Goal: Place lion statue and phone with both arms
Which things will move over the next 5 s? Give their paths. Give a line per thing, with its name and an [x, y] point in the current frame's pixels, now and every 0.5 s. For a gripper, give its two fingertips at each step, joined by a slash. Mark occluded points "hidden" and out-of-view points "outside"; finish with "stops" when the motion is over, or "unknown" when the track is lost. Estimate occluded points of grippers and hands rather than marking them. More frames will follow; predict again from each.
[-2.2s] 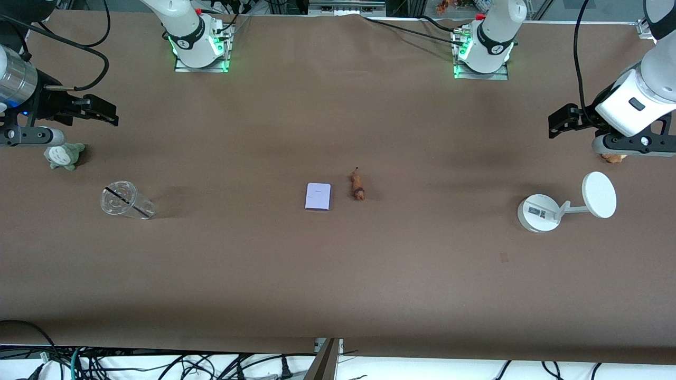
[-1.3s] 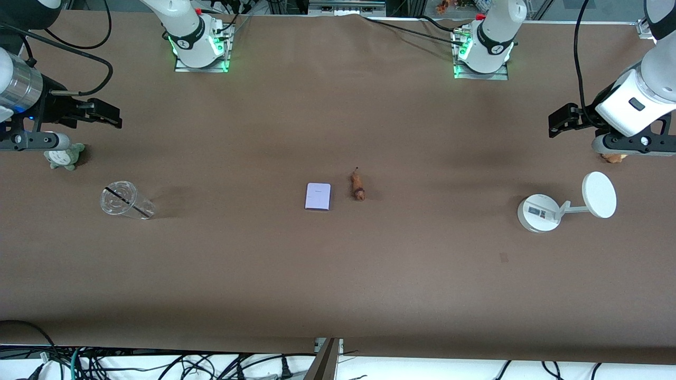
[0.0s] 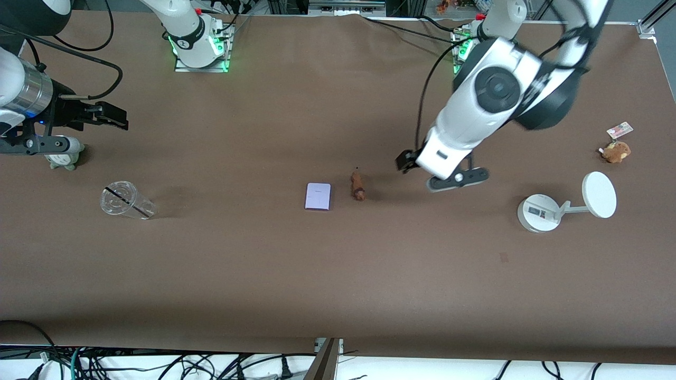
brown lion statue: [358, 186] hidden hidden hidden hidden hidden hidden [493, 208] stops
robot's left gripper: [404, 169]/[437, 163] [359, 187]/[388, 179] [347, 190]/[372, 184] [355, 192]/[365, 190] [413, 211]/[424, 208] [493, 224]/[506, 223] [504, 215]/[516, 216] [488, 213]/[505, 215] [497, 208]/[529, 212] [533, 187]/[573, 188] [564, 162]/[609, 165]
robot's right gripper: [84, 127]/[125, 127] [119, 138]/[160, 136] [157, 150]/[196, 148] [165, 154]/[203, 153] [166, 154]/[204, 154] [216, 170]/[252, 171] [271, 185]/[303, 188] [290, 197]/[320, 201] [301, 201]/[329, 204] stops

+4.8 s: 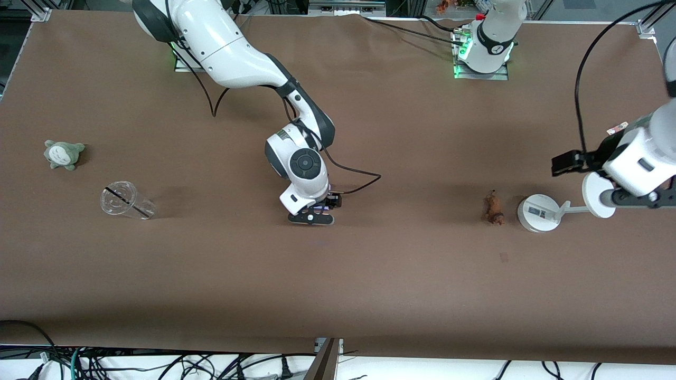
lavender folded phone: [318, 196] [291, 195] [264, 193] [237, 191] [188, 195] [179, 201] [180, 205] [181, 207] stops
robot's left gripper: [554, 171]/[597, 172] [569, 156]/[613, 159] [574, 143]/[618, 143] [569, 142]/[613, 143] [563, 141]/[607, 142] [562, 138]/[605, 139] [560, 136]/[603, 137] [555, 133]/[598, 136] stops
robot's right gripper: [304, 204]/[330, 206] [307, 207]/[330, 208] [287, 207]/[312, 207] [220, 208]/[247, 203] [175, 210]/[201, 204] [168, 215]/[192, 210] [170, 219]/[193, 214] [169, 219]/[193, 215] [166, 219]/[194, 214] [155, 215]/[184, 210] [113, 171]/[148, 166]

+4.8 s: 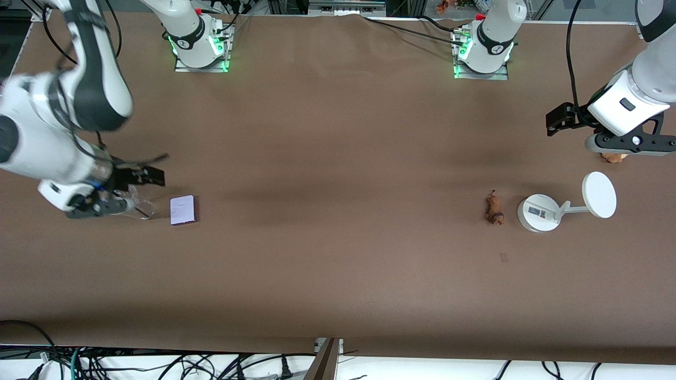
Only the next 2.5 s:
robot's right gripper: [127, 187]/[161, 182] [95, 152]/[133, 146] [86, 144]/[125, 139] [82, 139]/[122, 134] [74, 120]/[115, 115] [76, 122]/[117, 118]

